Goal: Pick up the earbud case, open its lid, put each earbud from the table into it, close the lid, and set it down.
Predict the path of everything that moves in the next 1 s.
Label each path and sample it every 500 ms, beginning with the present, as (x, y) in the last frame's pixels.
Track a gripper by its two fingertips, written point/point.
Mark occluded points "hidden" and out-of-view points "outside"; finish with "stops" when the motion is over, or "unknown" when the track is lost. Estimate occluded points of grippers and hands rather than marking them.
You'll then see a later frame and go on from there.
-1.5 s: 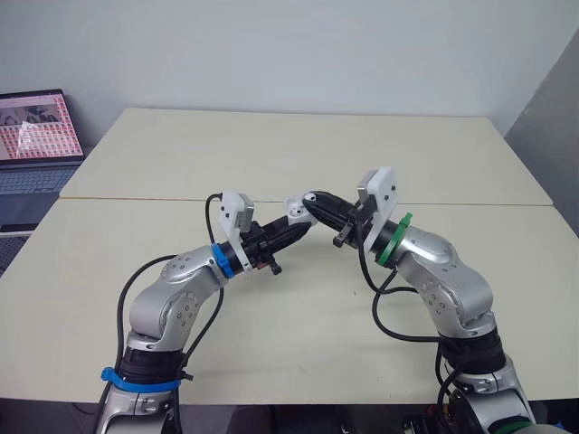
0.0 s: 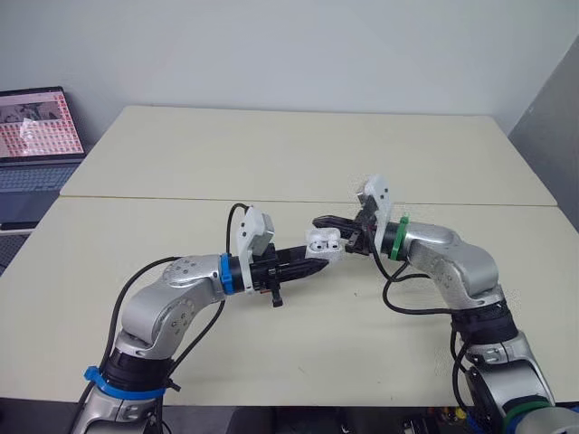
white earbud case: (324, 246) (323, 259) (316, 268)
left gripper: (328, 262)/(324, 249) (328, 270)/(323, 258) (324, 275)/(320, 267)
right gripper: (315, 235)/(313, 222) (336, 242)/(341, 223) (339, 267)/(353, 237)

